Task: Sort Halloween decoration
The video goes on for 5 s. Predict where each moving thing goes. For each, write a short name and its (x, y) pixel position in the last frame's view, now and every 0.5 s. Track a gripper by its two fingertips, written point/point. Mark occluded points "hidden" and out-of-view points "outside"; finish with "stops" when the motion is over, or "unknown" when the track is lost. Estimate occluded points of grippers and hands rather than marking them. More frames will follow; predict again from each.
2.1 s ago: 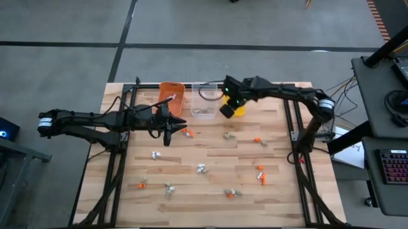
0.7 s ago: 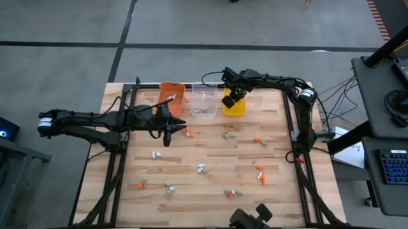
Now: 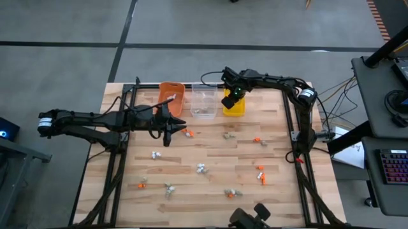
robot's left gripper: (186, 123)/(186, 126) (186, 123)/(186, 126) (184, 125)/(185, 128) (181, 133)/(181, 136) (181, 138)/(181, 140) (182, 137)/(182, 140) (182, 136)/(183, 139) stops
robot's right gripper: (233, 99)/(234, 99) (231, 100)/(235, 97) (228, 98)/(232, 95) (222, 116)/(224, 112) (228, 140)/(228, 136) (226, 148)/(226, 145) (224, 140)/(224, 137) (224, 139)/(225, 136) stops

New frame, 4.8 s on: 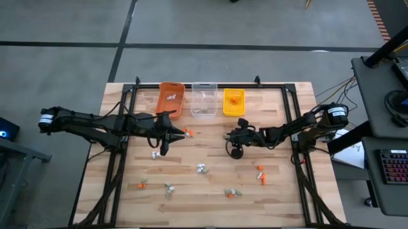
robot's left gripper: (184, 134)/(185, 137) (184, 134)/(185, 137) (184, 134)/(185, 137) (184, 132)/(185, 135) (184, 132)/(185, 135) (184, 132)/(185, 135) (184, 132)/(185, 135) (184, 132)/(185, 135) (184, 129)/(184, 132) (176, 123)/(176, 126) (176, 123)/(176, 126)
robot's right gripper: (225, 138)/(226, 134) (226, 137)/(226, 134) (227, 138)/(228, 133) (225, 137)/(227, 132) (225, 136)/(227, 132) (224, 139)/(225, 134) (223, 139)/(224, 136) (218, 136)/(218, 136) (208, 122)/(208, 122) (199, 99)/(199, 99) (201, 91)/(201, 91)

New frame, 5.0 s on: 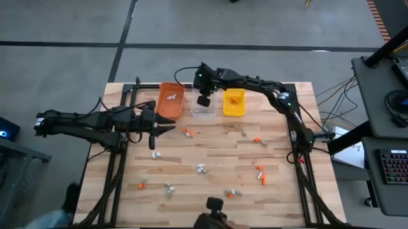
robot's left gripper: (176, 123)/(176, 126) (177, 124)/(177, 127) (178, 125)/(178, 128) (179, 127)/(179, 130) (183, 130)/(183, 133) (185, 138)/(186, 141) (185, 152)/(186, 154) (173, 167)/(174, 169) (160, 168)/(161, 171) (157, 158)/(157, 161) (157, 154)/(157, 158)
robot's right gripper: (201, 91)/(201, 91) (206, 94)/(206, 94) (203, 98)/(204, 95) (208, 99)/(209, 96) (223, 115)/(223, 113) (224, 141)/(224, 139) (229, 159)/(229, 156) (231, 165)/(231, 162) stops

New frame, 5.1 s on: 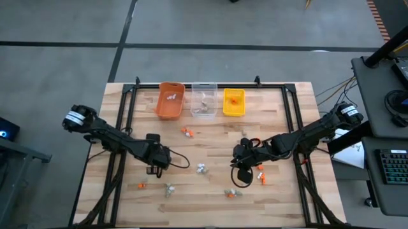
robot's left gripper: (157, 151)/(157, 157) (158, 148)/(158, 155) (159, 151)/(158, 152) (164, 152)/(164, 152) (177, 131)/(177, 131) (175, 100)/(175, 100) (170, 93)/(170, 93) (171, 97)/(171, 97) (169, 100)/(169, 100) (169, 99)/(170, 101) (182, 97)/(183, 100)
robot's right gripper: (231, 165)/(231, 163) (231, 164)/(231, 162) (230, 163)/(231, 161) (230, 163)/(231, 161) (228, 162)/(229, 160) (226, 161)/(226, 158) (225, 159)/(226, 156) stops

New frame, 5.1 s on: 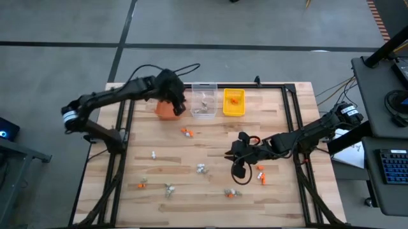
robot's left gripper: (185, 98)/(186, 101) (190, 124)/(191, 127) (191, 129)/(191, 132) stops
robot's right gripper: (225, 157)/(225, 155) (224, 154)/(225, 151) (229, 146)/(230, 144) (252, 141)/(253, 140) (255, 141)/(255, 139) (257, 144)/(258, 138) (258, 144)/(258, 139) (256, 140)/(257, 134) (255, 143)/(256, 138) (254, 140)/(255, 140) (247, 135)/(247, 134)

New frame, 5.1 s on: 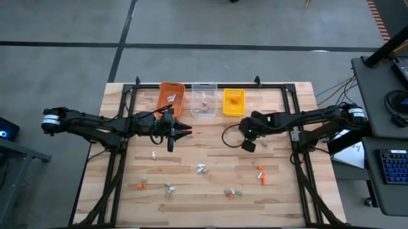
robot's left gripper: (192, 128)/(192, 132) (192, 128)/(192, 131) (192, 129)/(192, 132) (192, 132)/(192, 135) (191, 133)/(191, 136) (188, 126)/(188, 130) (181, 121)/(182, 125) stops
robot's right gripper: (242, 133)/(242, 132) (229, 106)/(229, 105) (227, 100)/(227, 100) (220, 110)/(220, 109) (219, 122)/(219, 122) (218, 124)/(218, 124) (219, 118)/(219, 118) (220, 115)/(220, 115) (219, 115)/(219, 114) (221, 123)/(221, 122) (219, 119)/(219, 119)

